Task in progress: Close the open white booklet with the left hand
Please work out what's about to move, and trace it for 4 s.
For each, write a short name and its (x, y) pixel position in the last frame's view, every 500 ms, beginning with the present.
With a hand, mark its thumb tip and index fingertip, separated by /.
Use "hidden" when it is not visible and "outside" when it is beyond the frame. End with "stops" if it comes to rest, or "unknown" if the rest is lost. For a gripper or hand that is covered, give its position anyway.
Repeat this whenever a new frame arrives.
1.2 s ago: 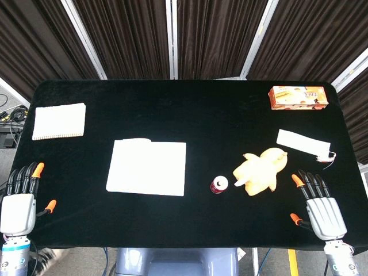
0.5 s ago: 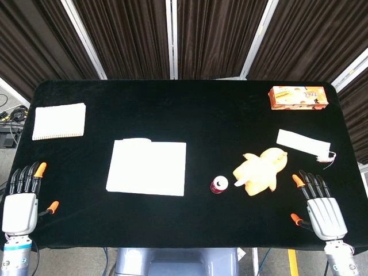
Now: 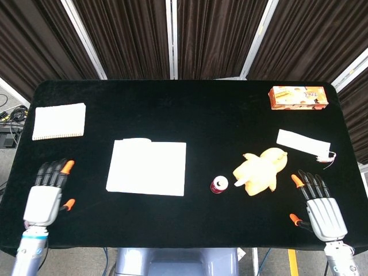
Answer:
white booklet: (147, 167) (147, 167) (147, 167) (147, 167) (148, 165) (152, 162) (162, 164) (166, 167) (166, 167)
left hand: (73, 201)/(72, 162) (99, 194)/(107, 159) (113, 194)/(123, 161) (120, 193)/(131, 162) (121, 189)/(131, 159) (126, 183)/(136, 155) (136, 177)/(147, 149) (126, 176)/(134, 147) (94, 186)/(94, 152)

